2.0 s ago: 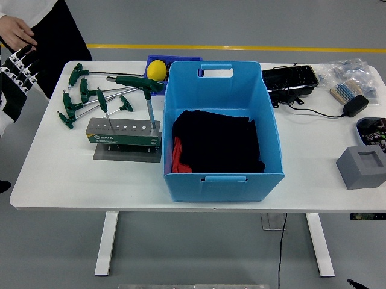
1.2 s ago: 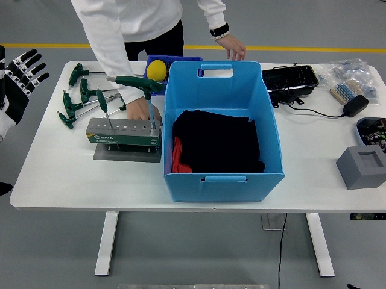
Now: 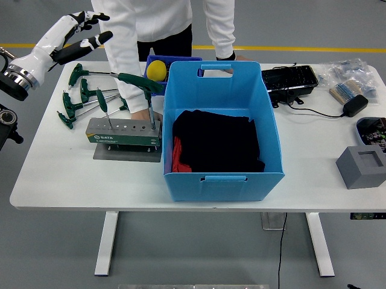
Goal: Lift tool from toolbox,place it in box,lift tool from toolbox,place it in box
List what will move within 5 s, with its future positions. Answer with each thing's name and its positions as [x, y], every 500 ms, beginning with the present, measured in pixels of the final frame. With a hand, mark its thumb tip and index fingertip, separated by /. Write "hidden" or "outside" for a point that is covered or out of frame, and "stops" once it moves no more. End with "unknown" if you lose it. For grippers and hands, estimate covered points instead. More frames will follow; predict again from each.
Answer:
large green T-handle hex key: [146, 100] [146, 100] [146, 100] [146, 100] [146, 100] [146, 101] [146, 102] [147, 98] [149, 90] [152, 84] [154, 79]
left robot hand: [111, 34]/[109, 18] [154, 98]/[147, 66] [166, 106]/[162, 75] [164, 106]/[156, 80] [159, 110]/[146, 84] [158, 112]/[144, 86] [160, 109]/[144, 84] [162, 104]/[145, 79] [167, 92]/[147, 68] [171, 82]/[150, 59] [169, 75]/[151, 54]

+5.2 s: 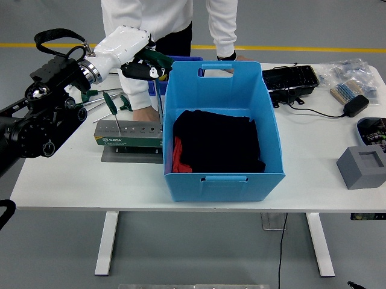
large green T-handle hex key: [155, 78] [157, 68] [158, 52] [168, 33] [211, 47] [231, 99] [226, 119] [223, 129] [224, 129] [220, 130] [216, 132]
left robot hand: [168, 72]/[152, 52] [165, 59]/[153, 39] [165, 42]/[155, 21] [173, 21]/[164, 2] [217, 34]/[209, 14] [240, 90]/[235, 68] [236, 116]/[232, 95] [235, 135]/[233, 111] [243, 135]/[240, 109] [256, 117]/[259, 88] [254, 109]/[261, 75]
human hand on the left: [164, 120]/[155, 128] [164, 120]/[155, 127] [164, 118]/[155, 125] [163, 113]/[156, 123] [156, 99]/[151, 111] [125, 60]/[117, 70] [114, 62]/[106, 71] [134, 93]/[126, 105] [133, 110]/[124, 119] stops
human hand on the right: [227, 72]/[239, 76] [269, 84]/[291, 98] [260, 93]/[273, 100] [257, 93]/[270, 101] [246, 84]/[260, 94] [205, 50]/[218, 58] [201, 56]/[212, 60] stops

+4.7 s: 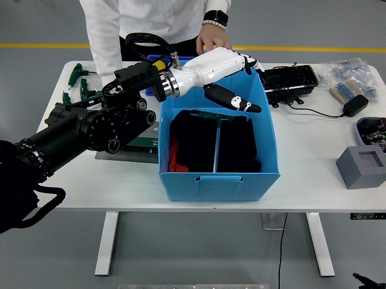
small green T-handle hex key: [108, 112] [108, 112] [108, 112] [108, 112] [109, 112] [109, 113] [109, 113] [108, 113] [109, 111] [112, 106] [115, 91]
left robot hand: [261, 110]/[266, 79] [250, 109]/[258, 72] [176, 109]/[177, 81] [146, 125]/[141, 104] [133, 125]/[120, 109] [129, 130]/[113, 114] [126, 132]/[110, 114] [125, 132]/[108, 113] [127, 129]/[109, 110] [126, 123]/[112, 103] [126, 106]/[114, 85]
human hand on the left: [133, 111]/[124, 120] [134, 114]/[124, 120] [135, 119]/[123, 121] [135, 118]/[124, 121] [135, 119]/[124, 121] [135, 119]/[123, 121] [135, 119]/[123, 121] [135, 119]/[122, 121] [133, 119]/[122, 121] [134, 119]/[124, 121] [130, 119]/[121, 120]

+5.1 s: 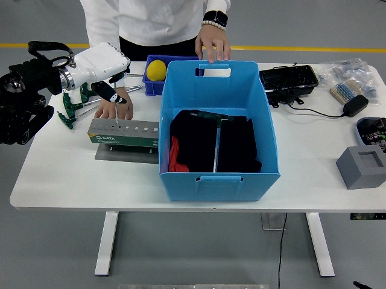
small green T-handle hex key: [115, 87] [122, 54] [151, 40] [191, 73] [211, 102] [230, 106] [227, 114] [216, 150] [213, 158] stops
left robot hand: [125, 102]/[114, 81] [135, 58]/[113, 44] [168, 44]/[139, 28] [209, 79]/[187, 60] [225, 113]/[208, 95] [238, 129]/[228, 108] [226, 135]/[223, 115] [224, 131]/[224, 105] [198, 74]/[196, 49] [148, 43]/[154, 36] [106, 46]/[120, 50]
human hand on the left: [129, 119]/[121, 120] [128, 119]/[118, 121] [100, 53]/[88, 60] [83, 3]/[76, 4] outside outside outside outside outside outside outside
human hand on the right: [201, 59]/[211, 63] [200, 59]/[211, 63] [199, 53]/[210, 58] [178, 34]/[187, 40] [102, 25]/[108, 29] [33, 22]/[39, 27] [15, 5]/[22, 8] outside outside outside outside

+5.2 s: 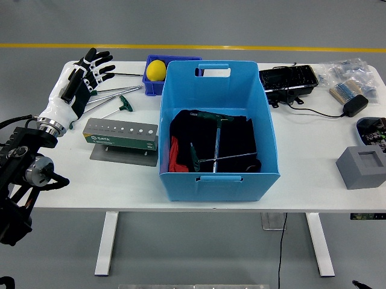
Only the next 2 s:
left robot hand: [93, 49]/[109, 54] [71, 65]/[85, 68] [66, 72]/[83, 76] [61, 81]/[78, 84] [56, 84]/[73, 86]

